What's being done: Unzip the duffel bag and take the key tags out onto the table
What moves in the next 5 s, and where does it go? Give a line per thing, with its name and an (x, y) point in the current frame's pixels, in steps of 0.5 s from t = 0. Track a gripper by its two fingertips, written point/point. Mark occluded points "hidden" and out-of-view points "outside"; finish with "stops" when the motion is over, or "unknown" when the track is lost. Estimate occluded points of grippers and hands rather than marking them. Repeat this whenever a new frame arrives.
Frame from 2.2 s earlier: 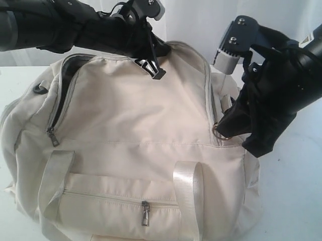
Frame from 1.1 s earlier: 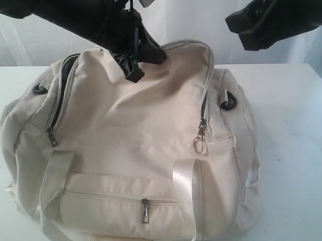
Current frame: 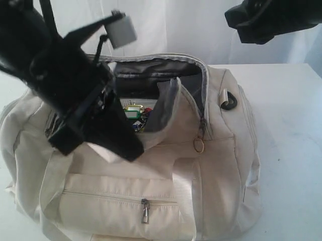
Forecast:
robot's left gripper: (139, 149)/(140, 152) outside outside outside (47, 121)/(78, 154) (4, 95)/(44, 124) outside/(34, 126) outside outside stops
robot's right gripper: (229, 18)/outside (225, 22)/(264, 1) (218, 29)/(256, 11) (214, 44)/(250, 27) (159, 85)/(188, 67) (124, 116)/(147, 96) (122, 129)/(144, 111) (129, 124)/(139, 117) (133, 111)/(133, 111) (127, 107)/(138, 97) (128, 133)/(150, 117)

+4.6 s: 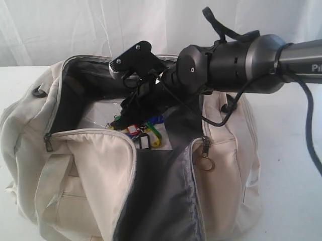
ring of colourful key tags: (136, 127) (138, 128) (139, 128) (141, 126) (146, 100) (153, 59) (194, 52) (252, 49) (280, 55) (290, 82) (280, 127)
robot's right gripper: (123, 117)/(143, 102) (130, 134)/(152, 118) (140, 131)/(146, 125) (139, 119)/(145, 114) (135, 79)/(143, 74) (145, 12)/(156, 6) outside outside outside (299, 36)/(310, 26) (285, 85)/(295, 76)

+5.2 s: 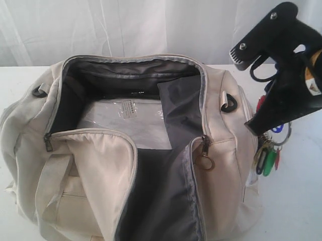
beige duffel bag: (131, 148) (131, 148) (131, 149) (118, 149) (111, 148) (103, 148) (96, 147) stops
ring of colourful key tags: (272, 137) (262, 159) (264, 168) (229, 173) (230, 168) (232, 162) (233, 157) (236, 162) (244, 167) stops
robot's right gripper: (272, 97)/(282, 88) (256, 121)/(264, 114) (272, 139)/(281, 133) (221, 171)/(227, 166) (204, 155)/(210, 149) (238, 139)/(245, 134) (255, 149)/(262, 143) (237, 150)/(244, 145) (240, 153)/(269, 137) (275, 74)/(311, 62) outside

